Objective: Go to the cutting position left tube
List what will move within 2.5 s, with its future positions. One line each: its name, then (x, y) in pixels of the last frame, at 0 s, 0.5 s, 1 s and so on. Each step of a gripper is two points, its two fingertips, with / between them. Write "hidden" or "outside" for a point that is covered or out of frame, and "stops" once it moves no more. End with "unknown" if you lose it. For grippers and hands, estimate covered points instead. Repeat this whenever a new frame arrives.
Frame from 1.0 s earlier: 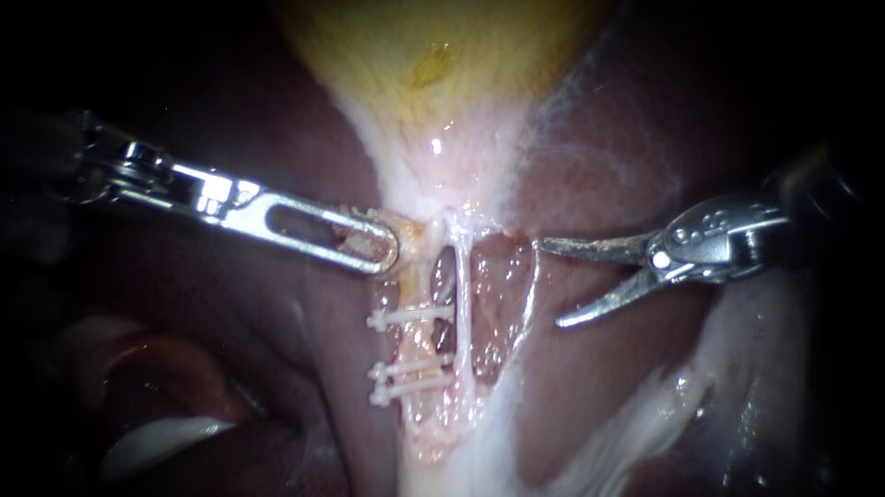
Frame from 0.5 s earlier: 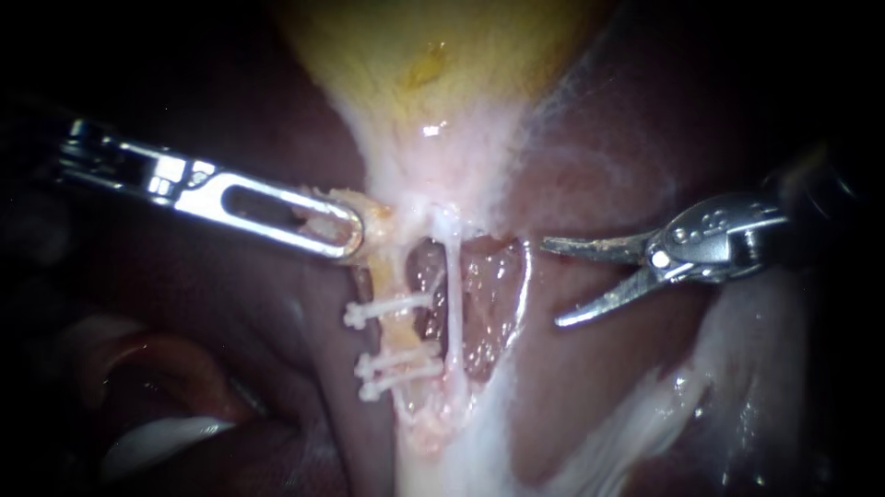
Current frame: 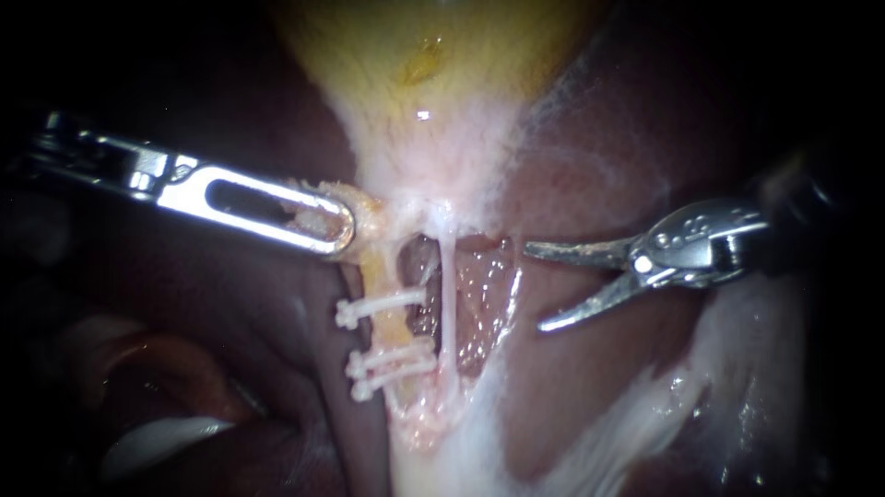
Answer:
right gripper: (524, 248)/(539, 327) (445, 277)/(455, 353) (409, 287)/(410, 360) (388, 297)/(383, 367) (361, 301)/(360, 375) (329, 301)/(332, 370)

